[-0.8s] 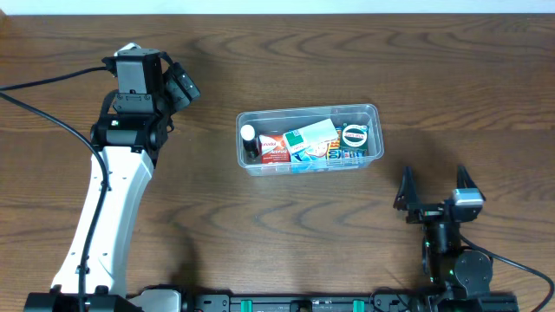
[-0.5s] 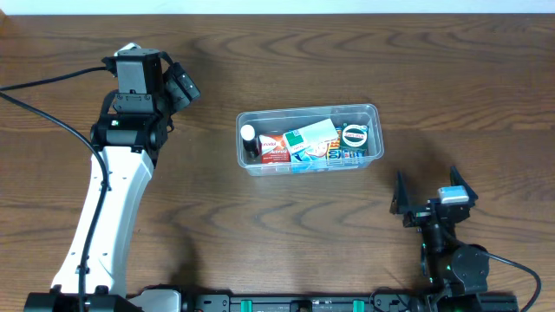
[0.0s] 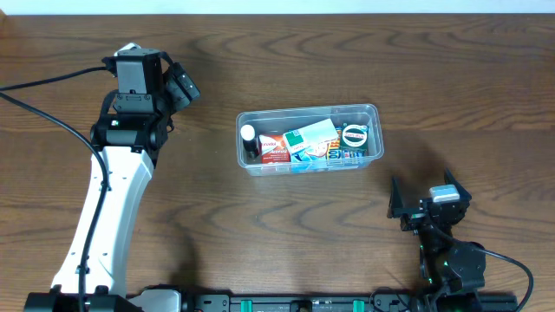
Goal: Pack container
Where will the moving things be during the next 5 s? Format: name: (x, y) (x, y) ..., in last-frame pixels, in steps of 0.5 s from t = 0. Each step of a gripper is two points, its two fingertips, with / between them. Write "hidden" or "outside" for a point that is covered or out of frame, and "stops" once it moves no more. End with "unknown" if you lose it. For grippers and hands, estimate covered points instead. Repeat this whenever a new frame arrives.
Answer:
robot's left gripper: (140, 98)/(180, 74) (140, 97)/(180, 74) (140, 98)/(180, 74) (137, 109)/(178, 85) (116, 161)/(161, 138) (136, 211)/(176, 192) (138, 176)/(176, 163) (139, 178)/(185, 170) stops

